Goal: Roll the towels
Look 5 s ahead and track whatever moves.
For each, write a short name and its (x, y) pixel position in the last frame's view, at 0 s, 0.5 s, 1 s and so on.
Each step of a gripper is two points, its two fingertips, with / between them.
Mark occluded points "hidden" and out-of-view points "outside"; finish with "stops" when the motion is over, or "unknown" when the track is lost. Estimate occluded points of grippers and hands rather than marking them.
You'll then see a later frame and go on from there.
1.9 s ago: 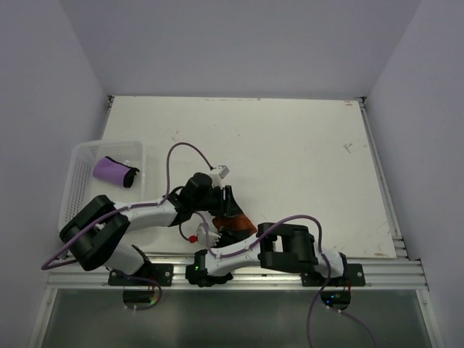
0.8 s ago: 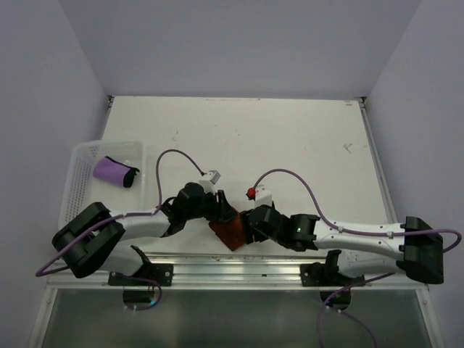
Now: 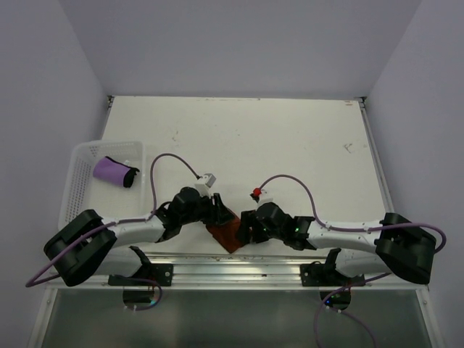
rust-brown towel: (228, 232) (224, 235) (218, 221) (221, 216) (217, 217) (216, 219) stops
robot's left gripper: (225, 214)/(233, 216) (222, 213)/(231, 214) (206, 180)/(217, 179) (197, 194)/(209, 192) (200, 202)/(214, 200) (207, 210)/(224, 208) (208, 214)/(225, 212) (209, 214)/(224, 212) (210, 213)/(221, 213) stops
robot's right gripper: (236, 236)/(250, 233) (235, 240)/(239, 238) (231, 234)/(235, 231) (228, 228)/(232, 226) (222, 228)/(226, 226) (219, 231)/(222, 228) (219, 232)/(222, 229) (218, 234)/(224, 228) (216, 243)/(226, 232) (226, 254)/(240, 241) (249, 241)/(271, 228)

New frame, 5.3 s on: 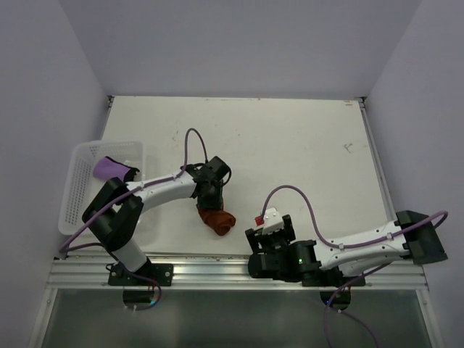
rust-brown towel: (216, 219) (212, 209) (207, 199) (180, 178) (138, 159) (114, 181) (115, 188) (116, 196) stops
robot's left gripper: (211, 208)/(217, 209) (211, 202)/(216, 203) (204, 190)/(209, 191) (186, 168)/(191, 168) (120, 152)/(125, 150) (95, 179)/(100, 176) (100, 185)/(105, 182) (106, 195)/(111, 192) (98, 201)/(115, 189) (84, 165)/(104, 149) (120, 122)/(147, 112)
robot's right gripper: (253, 229)/(276, 220) (259, 215)/(281, 210) (262, 204)/(284, 201) (263, 199)/(285, 198) (263, 199)/(284, 197) (266, 196)/(289, 194) (269, 191)/(291, 192) (273, 188)/(294, 190) (277, 185)/(298, 189) (273, 178)/(294, 182) (290, 137)/(314, 144)

